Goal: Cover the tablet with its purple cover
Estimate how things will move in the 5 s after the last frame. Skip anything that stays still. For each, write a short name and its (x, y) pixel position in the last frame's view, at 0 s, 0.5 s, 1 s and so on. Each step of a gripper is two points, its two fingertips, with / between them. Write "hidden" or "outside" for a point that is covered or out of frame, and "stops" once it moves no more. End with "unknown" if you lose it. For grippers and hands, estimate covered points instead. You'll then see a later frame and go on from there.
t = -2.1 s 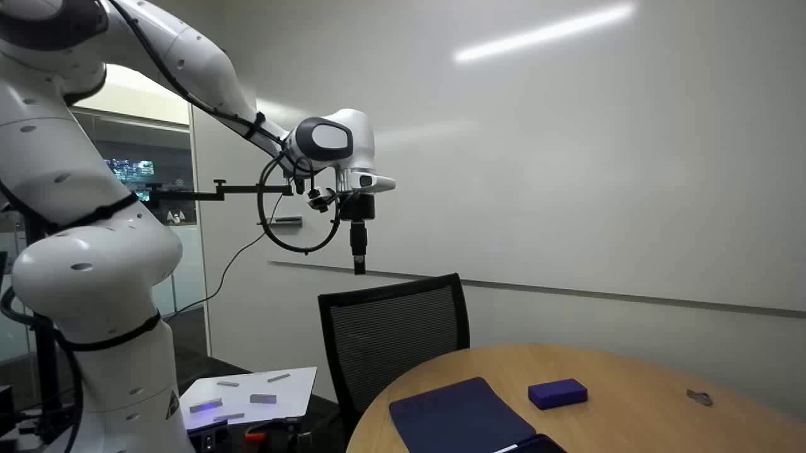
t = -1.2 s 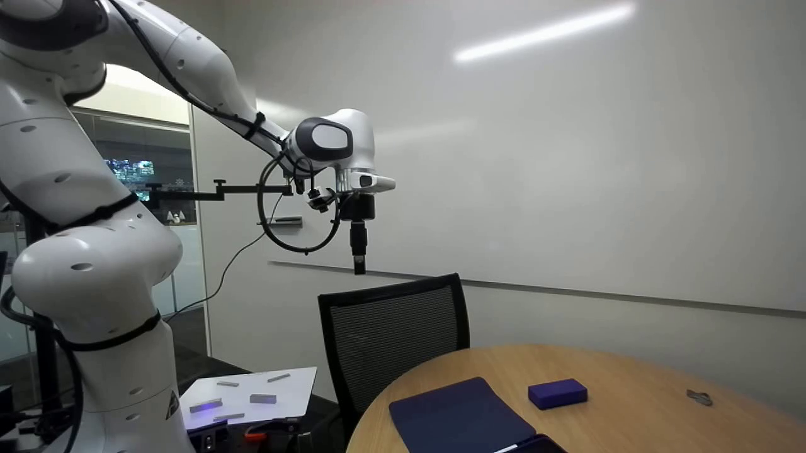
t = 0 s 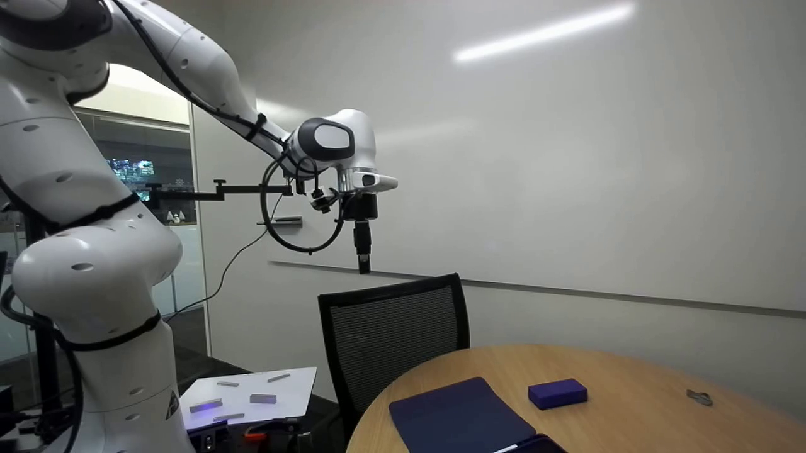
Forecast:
gripper: (367, 273)/(365, 271) (391, 278)/(384, 274) (419, 298)/(408, 294) (435, 319)/(421, 313) (436, 334)/(422, 327) (435, 350)/(420, 342) (441, 361)/(422, 351) (434, 374)/(413, 364) (423, 383)/(404, 374) (426, 394)/(408, 385) (427, 401)/(407, 392)

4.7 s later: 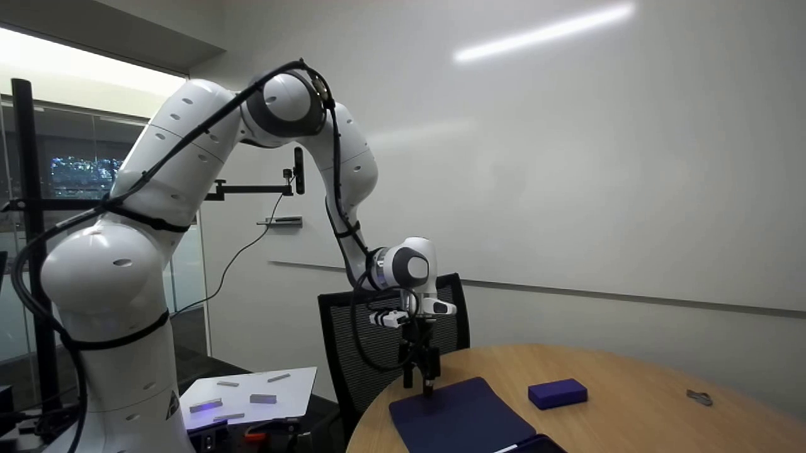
tablet with purple cover: (466, 424) (466, 424) (466, 424) (467, 422) (468, 421) (475, 417) (485, 412) (495, 407) (505, 403) (511, 400) (514, 399)
gripper: (428, 396)/(409, 387) (426, 405)/(405, 397) (426, 413)/(405, 405) (420, 417)/(412, 414) (418, 417)/(416, 416) (426, 408)/(424, 407) (436, 388)/(435, 387) (452, 380)/(451, 378) (465, 377)/(464, 375) (470, 371)/(469, 369) (473, 369)/(472, 366)

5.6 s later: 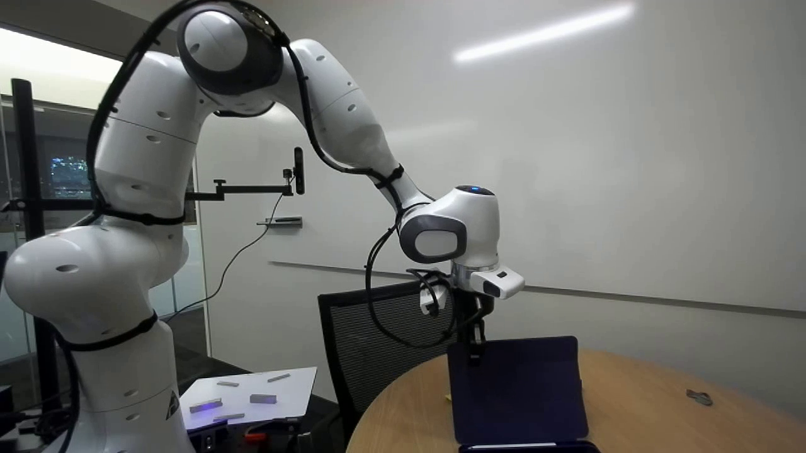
tablet with purple cover: (518, 396) (518, 400) (519, 404) (520, 409) (523, 418) (525, 422) (524, 428) (518, 438) (514, 444) hidden hidden
gripper: (474, 364)/(474, 362) (474, 376)/(474, 373) (474, 384)/(474, 381) (474, 386)/(474, 382) (475, 402)/(476, 397) (475, 409)/(475, 405) (474, 411)/(474, 406) (470, 424)/(471, 418) (461, 433)/(463, 427) (456, 441)/(458, 435) outside

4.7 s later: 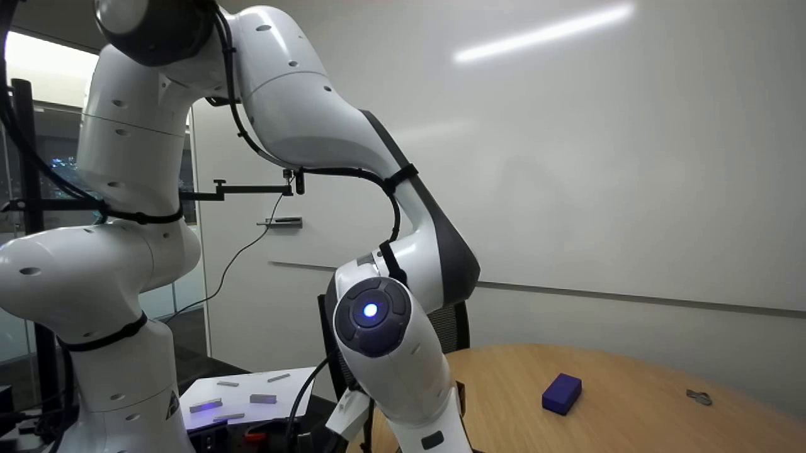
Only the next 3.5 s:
gripper: outside/(451, 447) outside outside/(433, 442) outside/(435, 429) (436, 436)/(439, 404) (423, 340)/(425, 334) (417, 322)/(419, 320) (417, 323)/(419, 320)

